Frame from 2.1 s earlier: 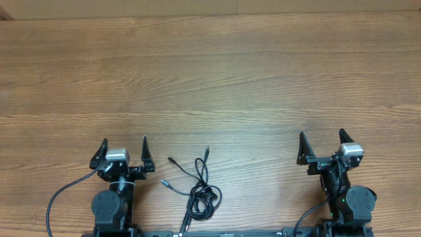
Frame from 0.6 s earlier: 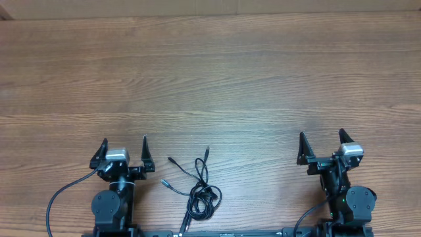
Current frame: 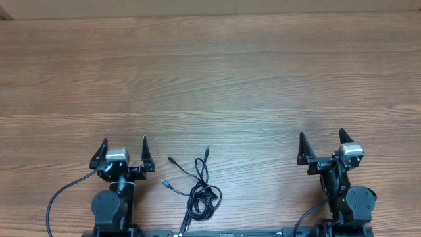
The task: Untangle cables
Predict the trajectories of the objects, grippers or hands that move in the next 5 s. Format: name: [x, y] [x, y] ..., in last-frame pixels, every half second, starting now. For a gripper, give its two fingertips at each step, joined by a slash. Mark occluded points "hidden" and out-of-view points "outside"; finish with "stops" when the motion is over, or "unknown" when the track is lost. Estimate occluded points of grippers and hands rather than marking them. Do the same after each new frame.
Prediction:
robot's left gripper: [108, 139]/[144, 138] [108, 139]/[144, 138] [112, 142]/[147, 141] [109, 138]/[145, 137] [114, 133]/[150, 134] [141, 136]/[171, 146] [171, 139]/[197, 156] [185, 162]/[207, 182] [183, 179]/[206, 200] [183, 180]/[206, 202] [189, 190]/[196, 196]

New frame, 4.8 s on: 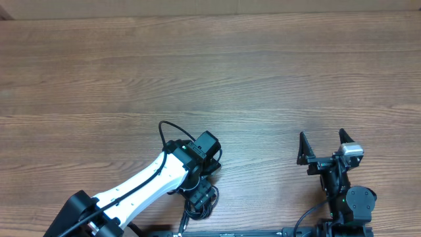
tangled black cable bundle: [198, 196] [197, 195] [215, 160] [205, 141] [199, 130] stops
robot's left gripper: [184, 185]/[202, 202] [192, 192]/[192, 192] [211, 152]/[211, 152] [195, 112]/[195, 112] [178, 126]/[206, 134] [176, 141]/[205, 139] [184, 148]/[201, 141] [187, 145]/[199, 137] [192, 149]/[204, 141] [198, 143]/[201, 142] [194, 142]/[198, 139]

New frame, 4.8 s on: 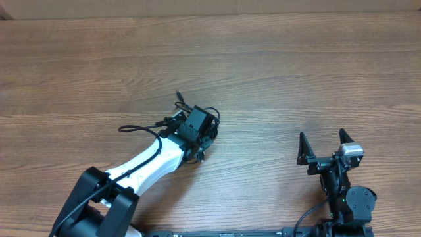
tangled black cable bundle: [199, 128] [199, 125] [199, 124] [199, 124] [199, 124] [200, 125] [200, 125] [204, 124] [222, 126] [234, 132] [244, 134]
robot's left gripper: [194, 144]/[200, 140] [194, 141]/[196, 139] [187, 141]/[198, 133] [189, 138]/[194, 134] [188, 139]/[195, 134] [188, 140]/[195, 135] [192, 138]/[193, 137] [194, 136]/[194, 135] [219, 116]/[219, 116] [226, 128]/[226, 128] [233, 131]/[233, 132]
robot's right gripper: [304, 133]/[339, 130] [304, 133]/[339, 130] [304, 133]/[339, 130] [304, 133]/[339, 130] [304, 133]/[339, 130] [303, 133]/[339, 130] [304, 133]/[339, 130] [304, 133]/[339, 130] [303, 133]/[339, 130] [304, 133]/[339, 130] [296, 136]/[322, 135]

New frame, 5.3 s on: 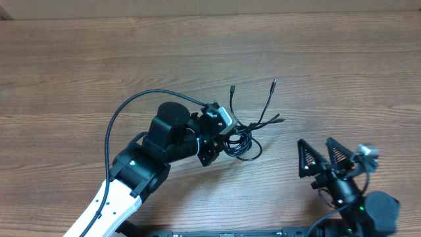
tangled black cable bundle: [245, 133] [254, 130] [269, 120] [276, 127] [282, 134] [288, 138] [290, 131] [295, 128] [300, 126] [302, 123] [300, 119]
robot's left gripper: [234, 130]/[235, 130] [243, 127]/[243, 127] [256, 118]/[256, 119] [268, 125]/[268, 125] [272, 133]/[272, 133] [278, 142]/[278, 143] [273, 126]/[273, 126] [249, 103]/[249, 103] [250, 123]/[258, 133] [261, 123]/[275, 141] [259, 118]/[277, 126]
robot's right gripper: [302, 140]/[328, 138] [284, 131]/[301, 120] [282, 138]/[287, 132] [288, 128]/[293, 134] [291, 125]/[296, 134] [293, 129]/[294, 132] [295, 130]/[295, 130] [294, 130]/[294, 130] [302, 127]/[302, 127] [306, 118]/[306, 118] [308, 111]/[308, 111]

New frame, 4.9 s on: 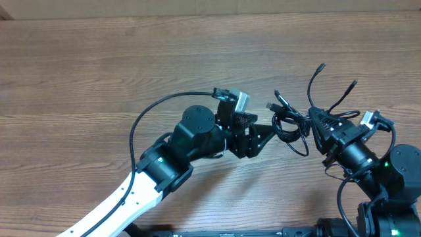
tangled black cable bundle: [301, 119] [299, 120] [297, 121] [293, 115] [289, 109] [278, 93] [271, 89] [279, 98] [285, 108] [282, 112] [268, 109]
robot's left gripper: [258, 119]/[276, 130] [274, 121]/[289, 129] [279, 119]/[279, 119] [274, 107]/[274, 107] [268, 94]/[268, 94] [259, 84]/[259, 84] [258, 84]/[258, 84] [267, 94]/[268, 94] [276, 104]/[276, 104] [275, 105]/[275, 105] [254, 102]/[254, 102]
robot's right gripper: [309, 111]/[309, 111] [305, 113]/[305, 113] [300, 122]/[300, 122] [297, 128]/[297, 128] [296, 129]/[296, 129] [292, 126]/[301, 135] [292, 124]/[302, 136] [281, 138]/[295, 129] [282, 138]/[292, 131] [290, 134]/[290, 134] [310, 133]/[316, 137]

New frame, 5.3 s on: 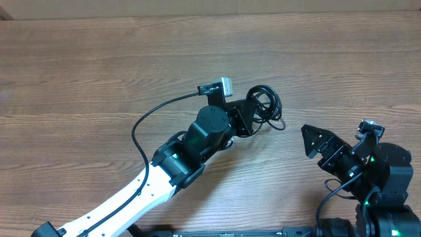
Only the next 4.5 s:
tangled black cable bundle: [264, 107] [280, 109] [290, 117] [297, 130] [307, 140] [305, 143] [286, 132] [272, 129] [272, 135] [269, 139]
robot's left gripper: [256, 100]/[256, 100] [272, 101]/[272, 101] [282, 108]/[282, 108] [291, 124]/[291, 124] [302, 133]/[302, 133] [303, 142]/[303, 142] [269, 105]/[269, 105] [267, 111]/[267, 111] [268, 120]/[268, 120] [265, 126]/[265, 126]
robot's right gripper: [304, 128]/[325, 141] [303, 127]/[324, 140] [300, 128]/[321, 138] [303, 129]/[325, 140] [309, 128]/[332, 142] [333, 143]/[359, 166] [334, 143]/[360, 169] [297, 126]/[323, 139] [274, 137]/[295, 133] [272, 140]/[293, 133]

